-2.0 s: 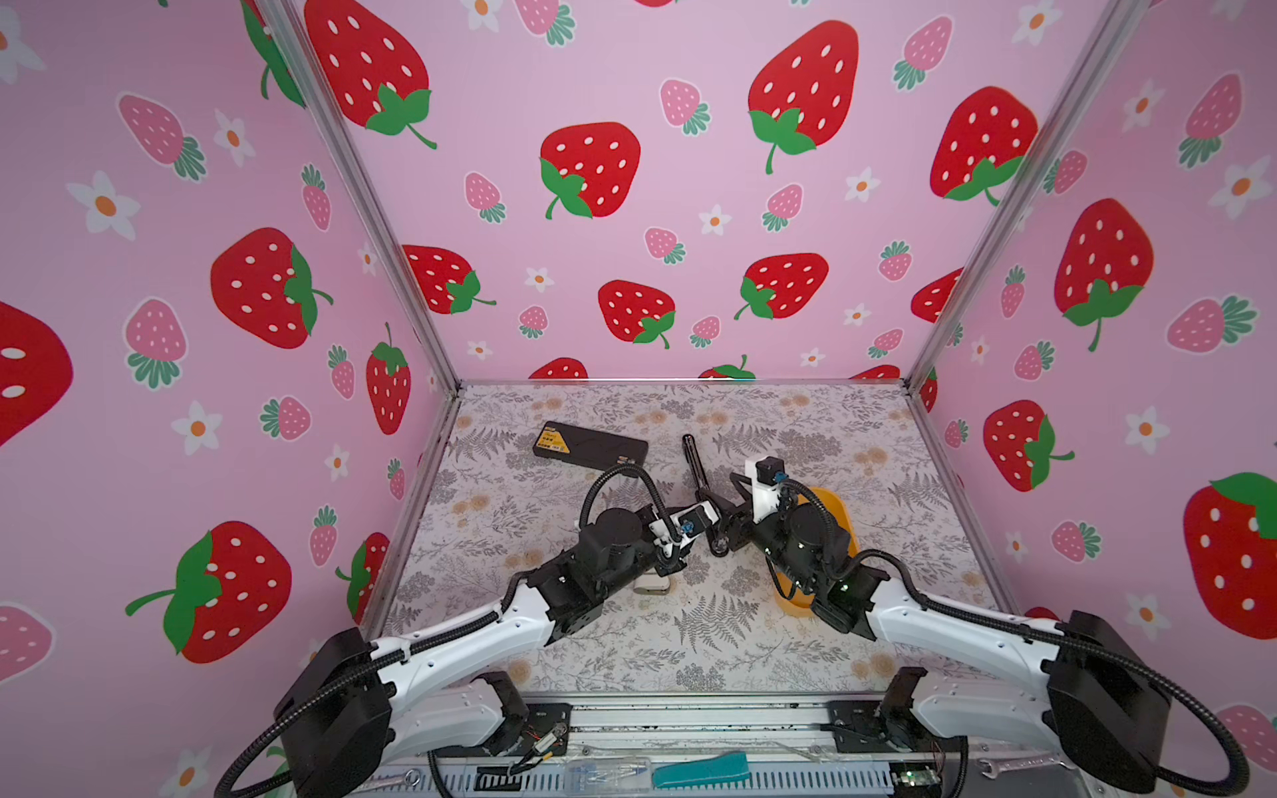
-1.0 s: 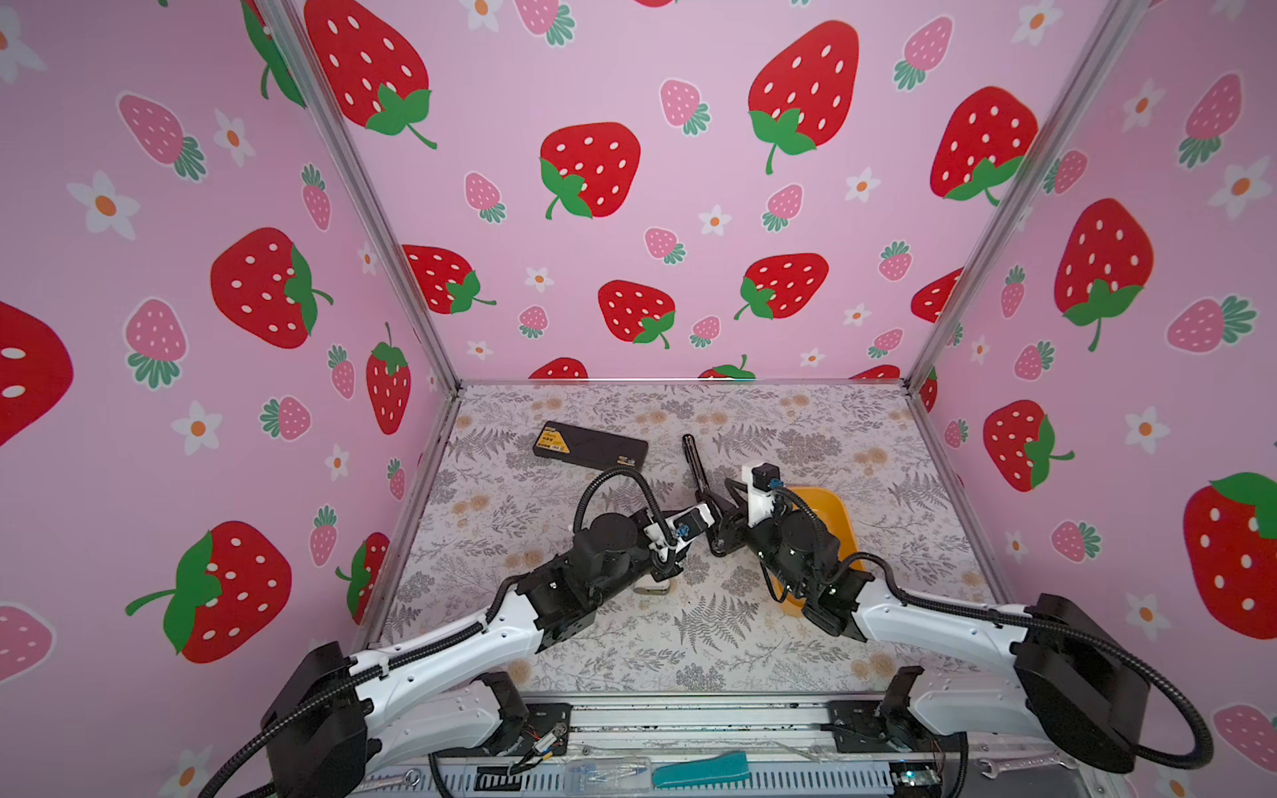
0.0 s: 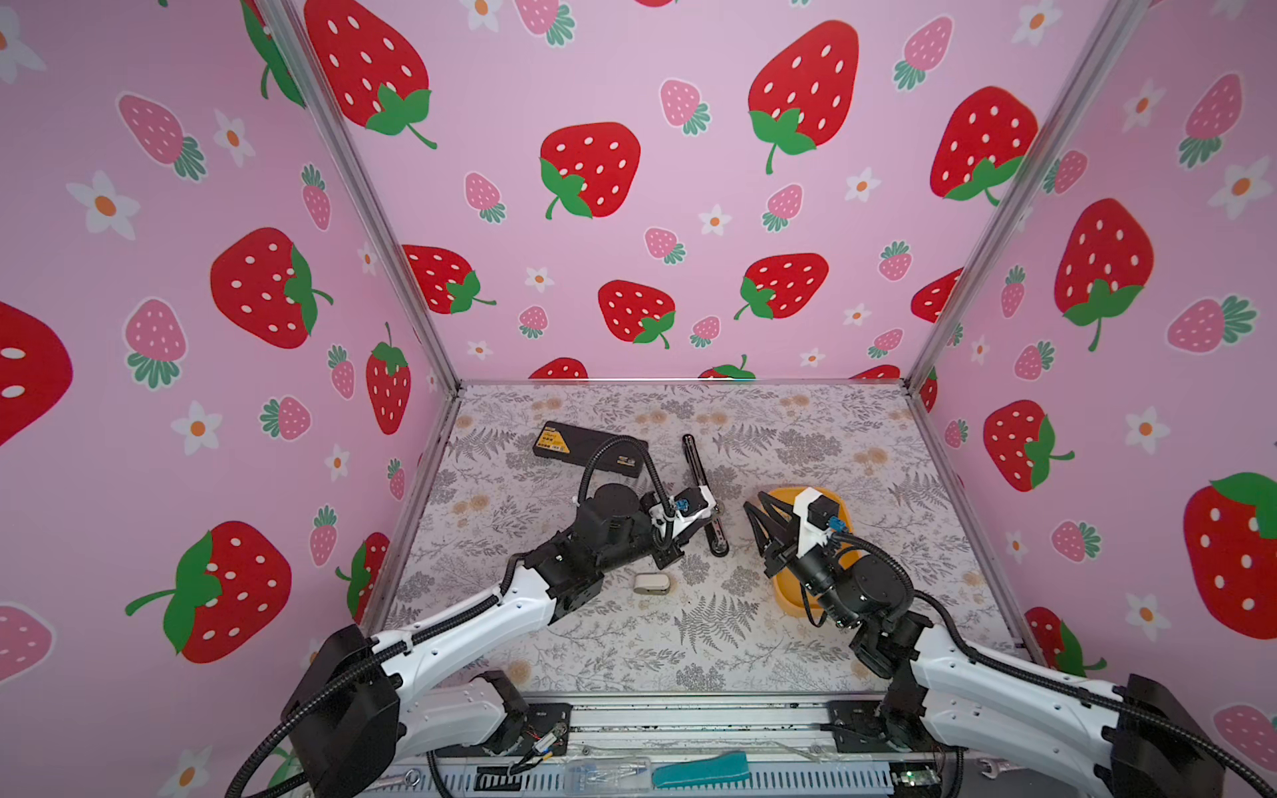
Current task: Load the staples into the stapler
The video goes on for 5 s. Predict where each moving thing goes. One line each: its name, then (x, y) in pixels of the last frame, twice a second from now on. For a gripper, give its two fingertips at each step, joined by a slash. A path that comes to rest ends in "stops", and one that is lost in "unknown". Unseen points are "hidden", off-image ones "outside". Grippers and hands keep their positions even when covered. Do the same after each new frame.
small pink stapler: (704, 513) (704, 513) (704, 512) (702, 511) (701, 513) (697, 524) (701, 546) (701, 561) (699, 568) stops
left gripper: (698, 507)/(704, 521) (698, 507)/(706, 521) (697, 506)/(705, 520) (694, 505)/(702, 519) (693, 506)/(701, 520) (692, 515)/(699, 529) (697, 537)/(700, 551) (697, 553)/(699, 567) (695, 560)/(696, 574) stops
right gripper: (744, 503)/(760, 491) (715, 507)/(725, 493) (711, 508)/(720, 496) (705, 515)/(713, 503) (701, 526)/(716, 509) (701, 546)/(727, 516) (690, 566)/(713, 536) (686, 574)/(706, 552) (685, 577)/(701, 560) (683, 580)/(695, 564) (674, 580)/(686, 568)

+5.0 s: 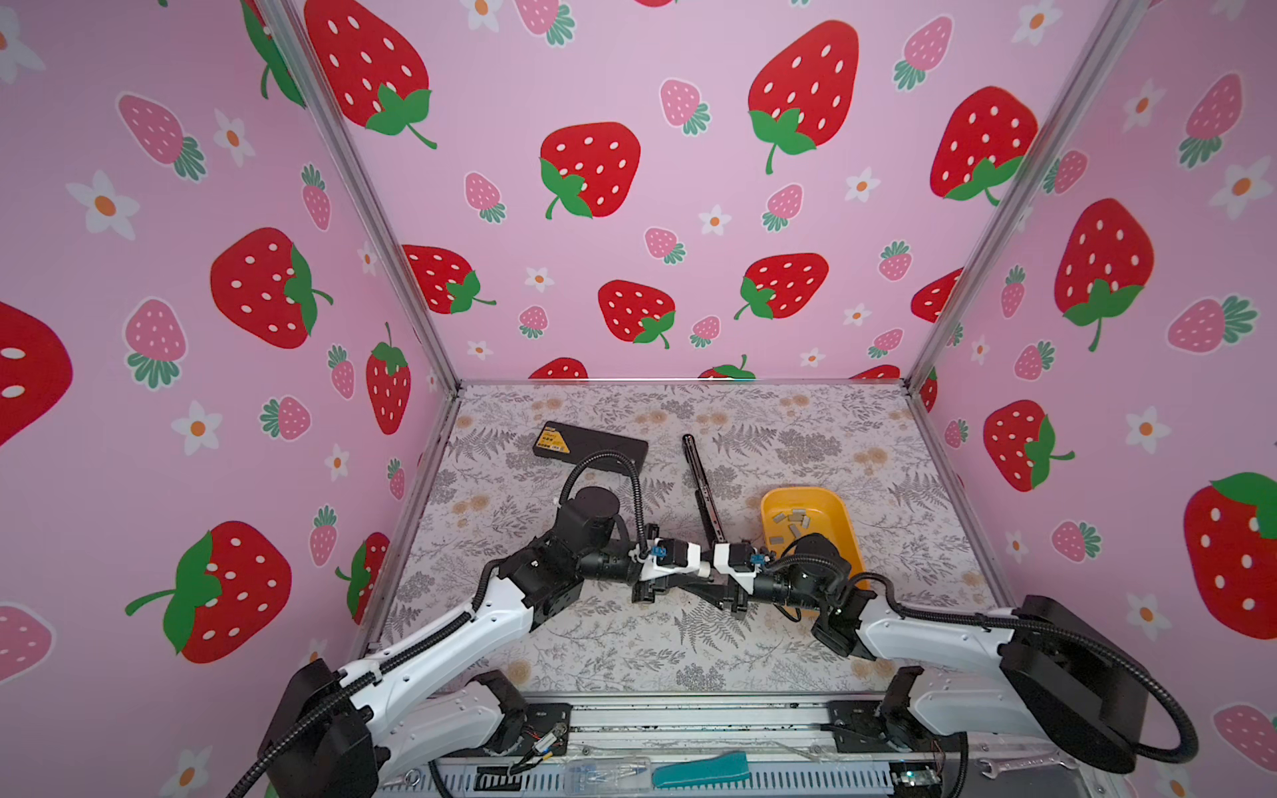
small pink stapler: (694, 575) (692, 566) (685, 524) (674, 523) hidden hidden (680, 527) stops
left gripper: (690, 565)/(690, 581) (675, 542)/(680, 574) (622, 500)/(649, 520) (590, 499)/(615, 512) (589, 499)/(615, 507) (590, 500)/(625, 515) (599, 501)/(633, 518) (617, 490)/(649, 511) (632, 504)/(657, 528) (644, 536)/(657, 563) (657, 569)/(657, 598)
right gripper: (674, 581)/(686, 569) (674, 572)/(685, 560) (673, 527)/(687, 519) (666, 527)/(679, 519) (664, 531)/(680, 525) (663, 527)/(682, 523) (694, 512)/(713, 504) (761, 503)/(787, 495) (790, 506)/(823, 498) (789, 514)/(829, 507) (788, 523)/(834, 517)

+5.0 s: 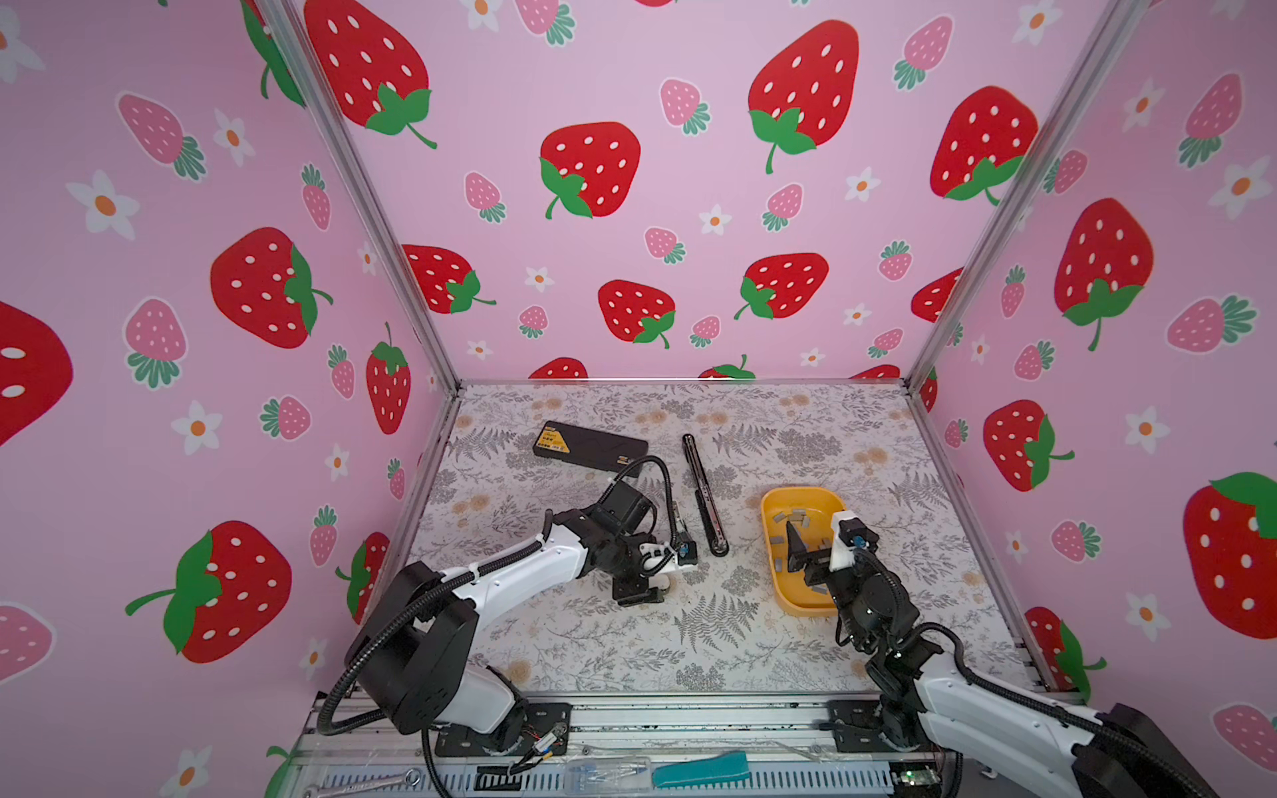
small beige stapler: (652, 583) (652, 583) (652, 583) (654, 580) (667, 532) stops
left gripper: (657, 569)/(657, 598) (657, 570)/(657, 597) (657, 572)/(657, 595) (658, 570)/(658, 590) (665, 522)/(673, 537) stops
right gripper: (788, 523)/(834, 517) (787, 523)/(833, 517) (785, 523)/(831, 517) (784, 524)/(830, 517) (791, 507)/(835, 504) (797, 436)/(839, 438) (752, 462)/(789, 457) (718, 496)/(746, 485) (695, 517)/(716, 503) (686, 519)/(706, 507) (682, 519)/(700, 509)

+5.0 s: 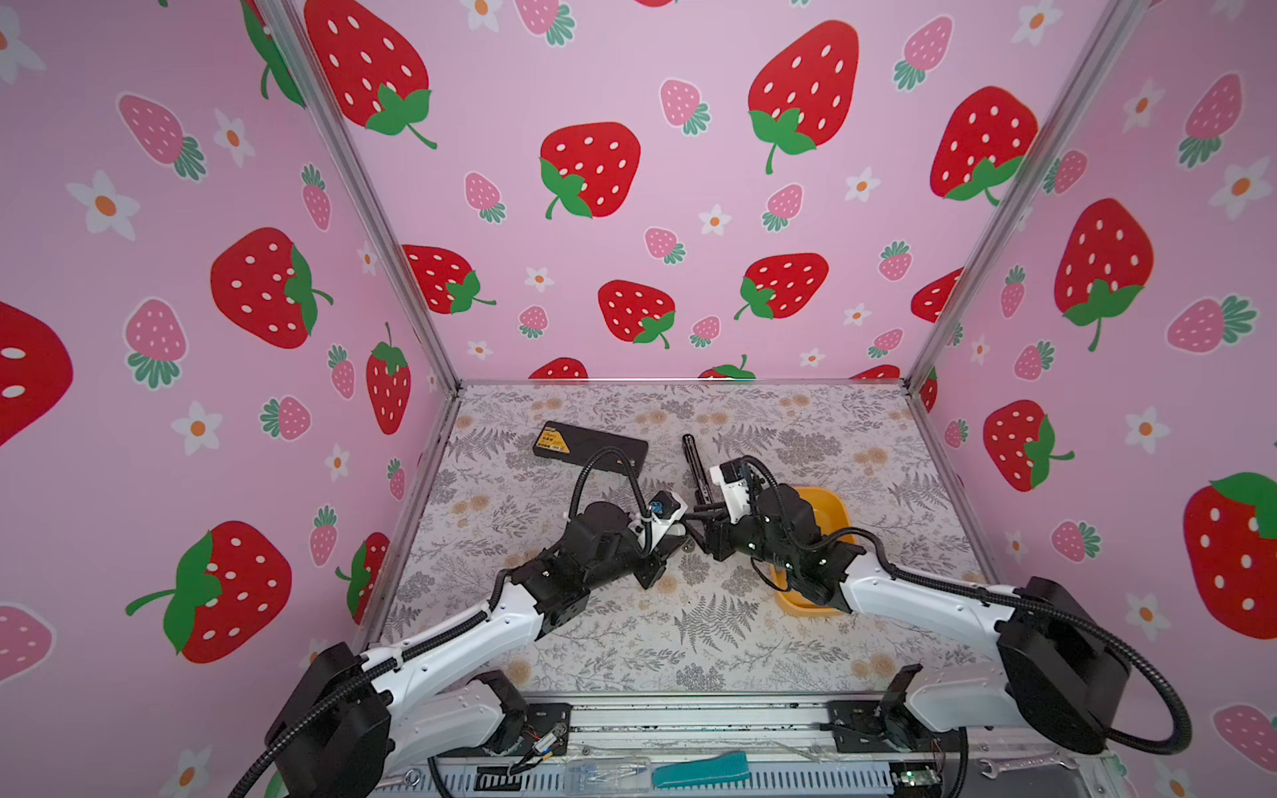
small beige stapler: (676, 531) (672, 531) (671, 529) (665, 527) (651, 527) (657, 541) (663, 551) (669, 566) (672, 578) (670, 573) (660, 531)
left gripper: (672, 523)/(682, 539) (668, 523)/(680, 539) (667, 521)/(678, 537) (660, 519)/(672, 532) (645, 519)/(658, 531) (652, 533)/(666, 545) (660, 543)/(672, 557) (669, 558)/(677, 575) (672, 568)/(675, 589) (672, 549)/(680, 593) (593, 512)/(636, 540)
right gripper: (682, 519)/(700, 509) (676, 519)/(694, 511) (675, 522)/(692, 513) (675, 528)/(692, 515) (694, 507)/(718, 491) (674, 563)/(688, 525) (668, 587)/(676, 543) (669, 590)/(671, 555) (670, 592)/(669, 569) (666, 585)/(668, 567) (652, 542)/(661, 528)

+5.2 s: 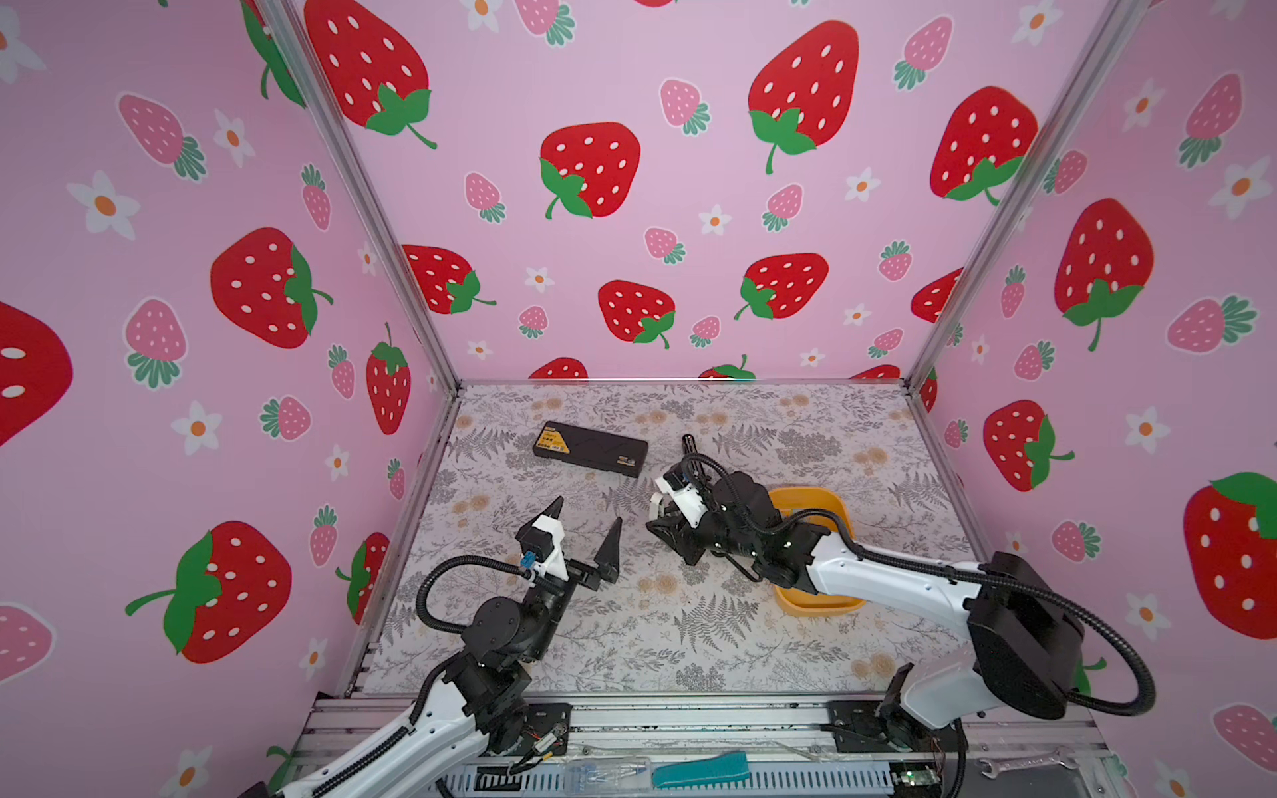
small beige stapler: (657, 515) (651, 557) hidden hidden hidden (663, 563) stops
left gripper: (561, 497)/(619, 519) (543, 501)/(593, 499) (527, 503)/(579, 495) (524, 504)/(577, 496) (520, 505)/(575, 497) (492, 506)/(557, 497) (511, 492)/(571, 497) (545, 488)/(592, 498) (561, 497)/(599, 501) stops
right gripper: (646, 525)/(658, 513) (642, 557)/(657, 553) (648, 563)/(663, 559) (652, 566)/(667, 562) (652, 567)/(670, 563) (655, 557)/(673, 553) (673, 540)/(691, 535) (720, 527)/(737, 522) (780, 517)/(794, 515) (787, 535)/(799, 533) (783, 541)/(794, 539)

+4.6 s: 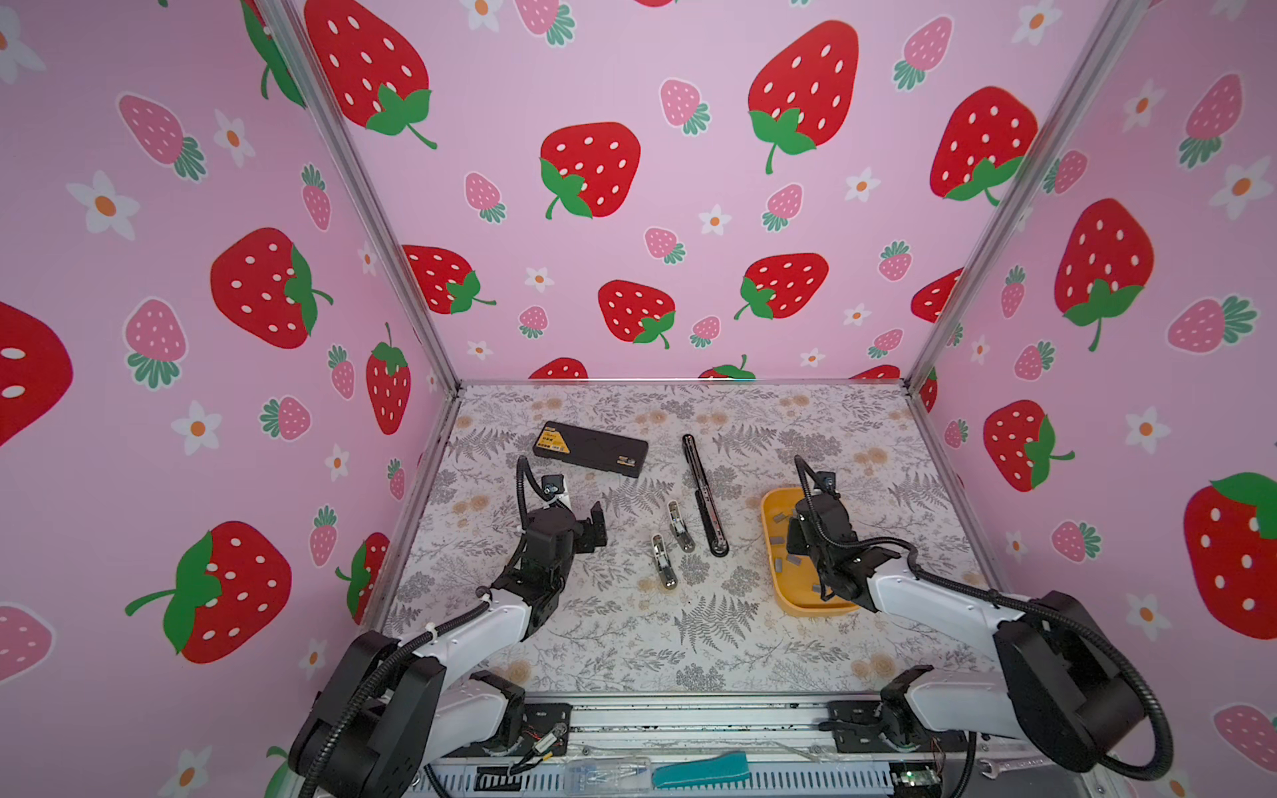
strip of staples: (778, 541) (778, 541) hidden hidden hidden hidden hidden hidden (773, 521) (739, 523) (722, 521)
left gripper: (561, 497)/(599, 501) (561, 497)/(599, 503) (561, 497)/(599, 503) (561, 497)/(599, 503) (561, 497)/(599, 503) (561, 497)/(599, 503) (561, 497)/(599, 501) (556, 502)/(599, 507) (553, 511)/(600, 518) (556, 522)/(604, 530) (557, 523)/(605, 531)
right gripper: (788, 537)/(800, 535) (782, 543)/(792, 541) (780, 542)/(789, 540) (778, 541)/(786, 539) (776, 541)/(784, 539) (776, 541)/(782, 539) (776, 541)/(782, 539) (778, 526)/(784, 524) (770, 517)/(777, 515) (735, 521)/(743, 519) (718, 521)/(726, 519)

